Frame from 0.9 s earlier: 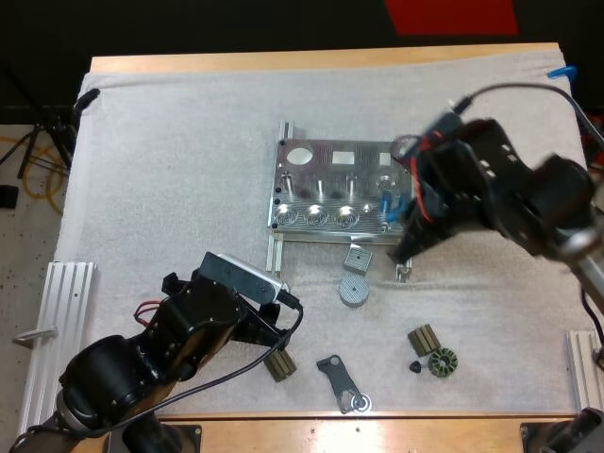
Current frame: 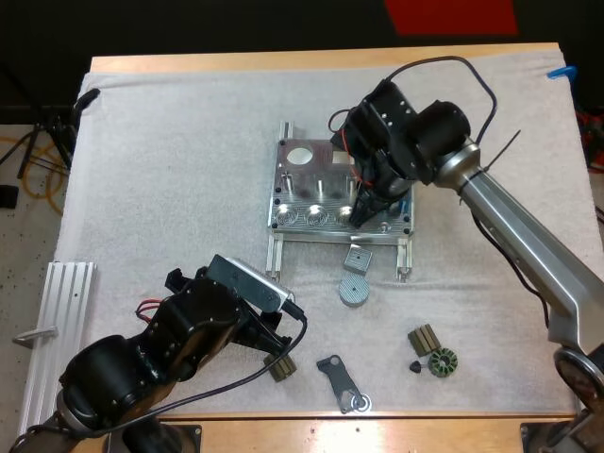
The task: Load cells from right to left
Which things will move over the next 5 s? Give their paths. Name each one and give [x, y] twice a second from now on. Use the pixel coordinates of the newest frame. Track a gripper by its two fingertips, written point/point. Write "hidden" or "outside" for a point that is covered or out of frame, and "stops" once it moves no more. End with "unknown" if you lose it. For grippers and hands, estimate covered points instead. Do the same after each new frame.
robot's left gripper: [244, 274]/[289, 293] [243, 280]/[287, 299] [243, 280]/[288, 299] [243, 280]/[288, 299] [243, 280]/[288, 299] [243, 280]/[288, 299] [243, 280]/[288, 299] [243, 280]/[288, 299] [262, 254]/[304, 286] [225, 211]/[266, 239] [182, 201]/[228, 222]
robot's right gripper: [367, 192]/[372, 179] [362, 193]/[366, 180] [363, 197]/[367, 184] [364, 199]/[368, 186] [364, 199]/[368, 187] [364, 200]/[368, 186] [360, 187]/[371, 156] [367, 183]/[380, 152] [392, 171]/[413, 140] [477, 173]/[509, 146] [509, 225]/[546, 199]

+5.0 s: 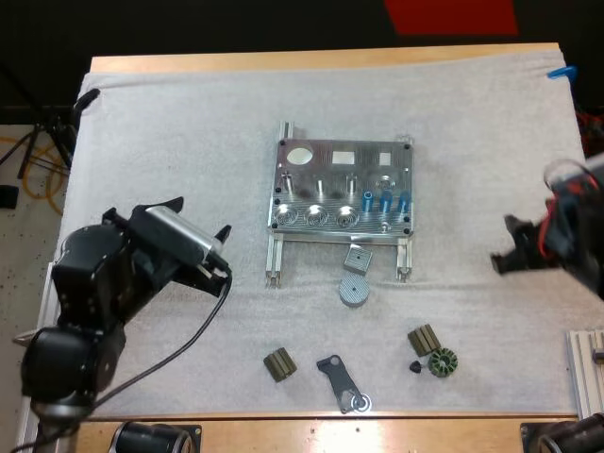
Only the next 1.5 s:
robot's left gripper: [182, 201]/[228, 222] [133, 242]/[188, 263] [95, 319]/[154, 335] [113, 335]/[166, 345]
robot's right gripper: [509, 225]/[546, 199] [539, 280]/[581, 257] [564, 313]/outside [577, 352]/outside

